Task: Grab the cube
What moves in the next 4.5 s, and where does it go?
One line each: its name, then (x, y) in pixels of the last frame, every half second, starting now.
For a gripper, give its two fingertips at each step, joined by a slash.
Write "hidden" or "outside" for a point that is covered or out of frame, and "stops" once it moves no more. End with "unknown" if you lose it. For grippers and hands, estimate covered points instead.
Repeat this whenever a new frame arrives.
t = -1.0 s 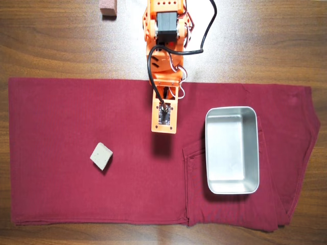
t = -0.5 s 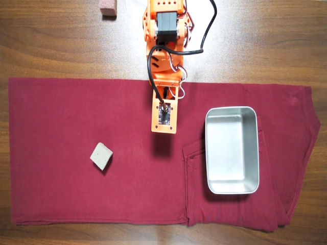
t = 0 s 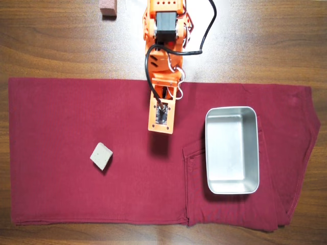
beige cube: (101, 156) (101, 156) (101, 156) (101, 156) hidden hidden hidden (228, 155) stops
orange robot gripper: (159, 123)/(163, 124) (106, 153)/(127, 164) (86, 154)/(105, 169) (106, 152)/(126, 169) (170, 151)/(190, 157) (234, 149)/(253, 145) (220, 156)/(244, 155) (159, 161)/(164, 161) (157, 134)/(161, 135) (156, 124)/(160, 124)

